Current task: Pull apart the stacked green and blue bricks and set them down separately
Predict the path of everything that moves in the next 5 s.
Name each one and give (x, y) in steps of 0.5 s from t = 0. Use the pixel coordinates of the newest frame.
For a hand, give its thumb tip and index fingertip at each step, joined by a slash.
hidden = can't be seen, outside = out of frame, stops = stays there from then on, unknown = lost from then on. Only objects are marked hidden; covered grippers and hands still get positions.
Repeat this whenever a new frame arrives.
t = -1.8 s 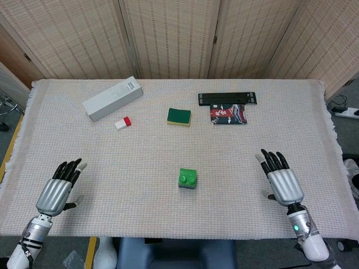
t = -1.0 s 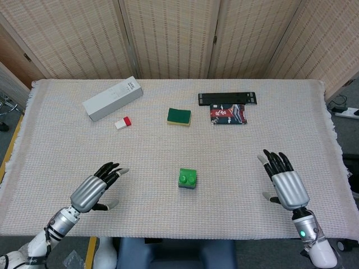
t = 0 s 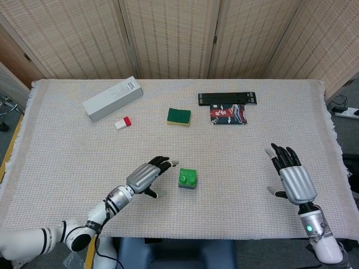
green brick: (187, 177) (187, 177) (188, 177) (189, 178) (190, 178) (188, 175) (184, 168) (178, 159) (176, 155) stops
blue brick: (187, 180) (187, 180) (187, 180) (188, 181) (189, 180) (188, 177) (185, 172) (181, 163) (179, 159) stops
left robot hand: (162, 196)/(179, 163) (171, 193)/(188, 162) (174, 192)/(189, 163) (177, 191)/(191, 165) (181, 188)/(190, 166) (181, 184)/(187, 165) (177, 178)/(183, 159) (171, 170)/(176, 149) (169, 166)/(174, 144) stops
right robot hand: (267, 187)/(265, 149) (270, 185)/(269, 147) (270, 185)/(270, 147) (270, 185)/(270, 147) (270, 186)/(268, 147) (269, 186)/(267, 147) (263, 186)/(261, 147) (251, 185)/(250, 147) (232, 182)/(230, 149) (214, 177)/(210, 148) (201, 174)/(197, 145)

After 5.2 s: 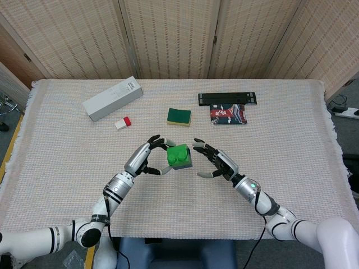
green brick: (178, 155) (180, 156) (181, 158) (184, 160) (185, 159) (185, 158) (185, 156) (174, 150) (160, 154) (149, 158) (147, 163)
blue brick: (182, 159) (183, 160) (184, 161) (185, 162) (186, 161) (185, 161) (186, 160) (194, 161) (213, 162) (227, 164) (233, 168)
left robot hand: (172, 166)/(176, 145) (173, 167)/(177, 146) (174, 169)/(178, 147) (176, 171)/(180, 149) (177, 170)/(181, 148) (177, 168)/(181, 147) (176, 166)/(181, 145) (167, 161)/(170, 140) (153, 164)/(156, 144) (143, 167)/(145, 149) (142, 171)/(143, 153)
right robot hand: (197, 174)/(192, 145) (190, 173)/(188, 146) (187, 171)/(185, 146) (184, 173)/(181, 147) (184, 171)/(181, 147) (183, 170)/(181, 147) (185, 170)/(183, 148) (194, 171)/(189, 151) (215, 172)/(210, 151) (228, 173)/(225, 154) (235, 177)/(232, 158)

